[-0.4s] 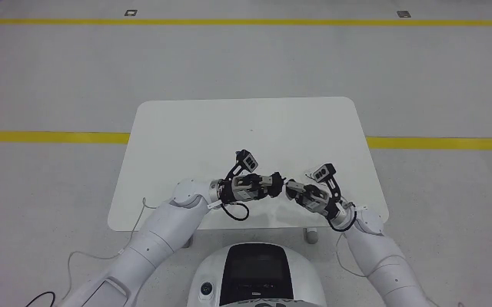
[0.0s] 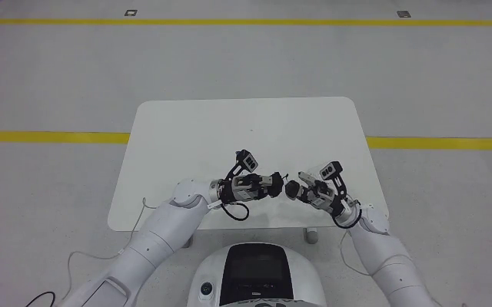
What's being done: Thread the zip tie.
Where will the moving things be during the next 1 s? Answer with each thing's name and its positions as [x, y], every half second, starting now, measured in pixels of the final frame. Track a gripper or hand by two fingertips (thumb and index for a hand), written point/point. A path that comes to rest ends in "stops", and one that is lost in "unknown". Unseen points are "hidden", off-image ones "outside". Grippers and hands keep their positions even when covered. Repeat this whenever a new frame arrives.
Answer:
robot's right gripper: [301, 172]/[286, 185] [336, 163]/[306, 180] [351, 156]/[318, 171]

